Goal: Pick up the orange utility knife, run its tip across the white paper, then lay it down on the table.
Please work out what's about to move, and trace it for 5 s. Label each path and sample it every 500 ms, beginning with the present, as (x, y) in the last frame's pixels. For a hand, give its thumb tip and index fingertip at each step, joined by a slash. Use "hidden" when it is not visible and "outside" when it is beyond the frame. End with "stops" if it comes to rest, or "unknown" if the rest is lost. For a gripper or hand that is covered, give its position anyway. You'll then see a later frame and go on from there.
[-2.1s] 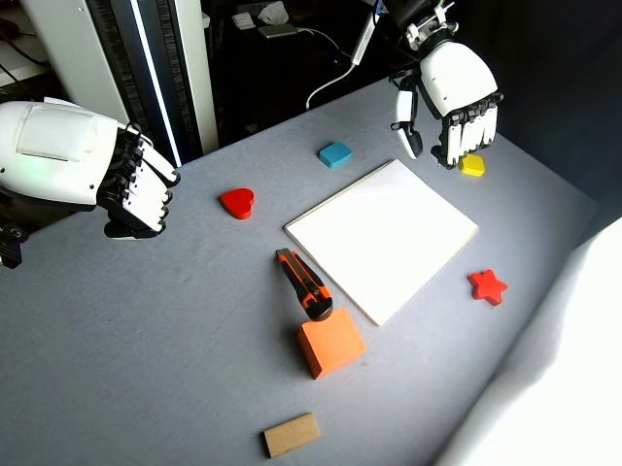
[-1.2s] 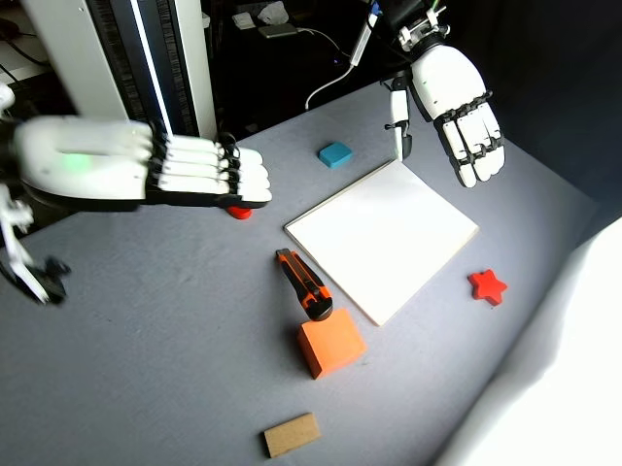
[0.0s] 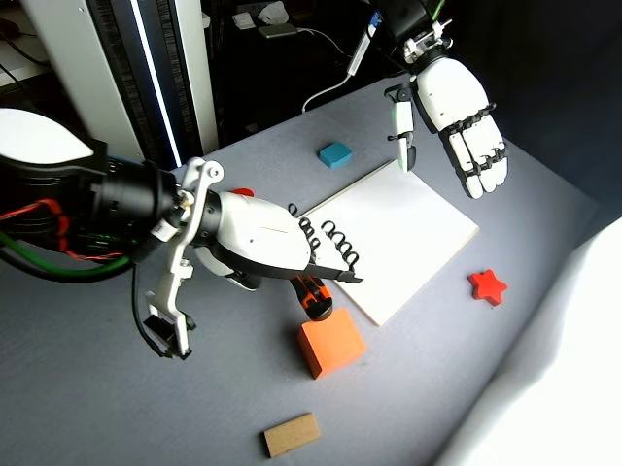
left robot hand: (255, 285)/(362, 281) (266, 292)/(367, 285) (275, 296)/(372, 287) (278, 301)/(371, 293) (279, 306)/(369, 299) (288, 304)/(371, 303) (307, 311)/(344, 313) (305, 314)/(312, 317) (310, 305)/(317, 310) (332, 293)/(341, 299) (306, 287)/(315, 291)
right robot hand: (406, 170)/(475, 197) (404, 170)/(472, 198) (401, 170)/(467, 198) (397, 171)/(461, 198) (391, 173)/(454, 199) (388, 173)/(449, 202) stops

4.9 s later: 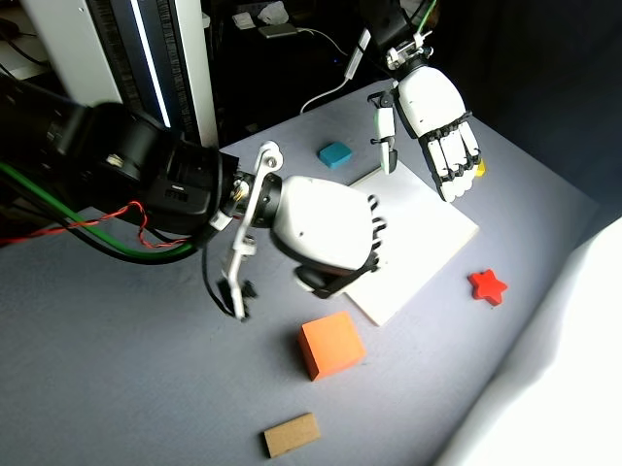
orange and black utility knife: hidden (304, 216) hidden hidden hidden (350, 186) (348, 203) (329, 216) (305, 237) (279, 265) (260, 274)
left robot hand: (313, 290)/(322, 295) (279, 275)/(289, 277) (306, 311)/(316, 313) (360, 299)/(371, 304) (388, 247)/(398, 249) (390, 204)/(387, 193) (388, 214)/(383, 201) (373, 225)/(365, 214) (330, 255)/(324, 249) (250, 306)/(258, 312) (215, 325)/(230, 334)

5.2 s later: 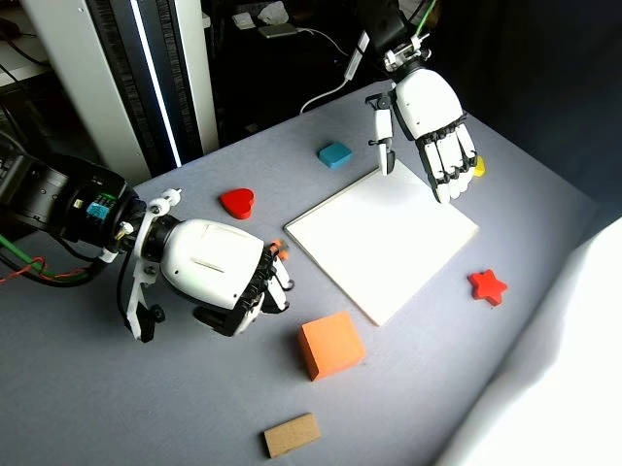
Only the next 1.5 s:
orange and black utility knife: (255, 273) (255, 274) (250, 255) (272, 255)
orange cube: (331, 346) (331, 346) (343, 348) (349, 349)
left robot hand: (214, 324)/(228, 332) (230, 312)/(263, 334) (234, 300)/(306, 333) (230, 298)/(319, 332)

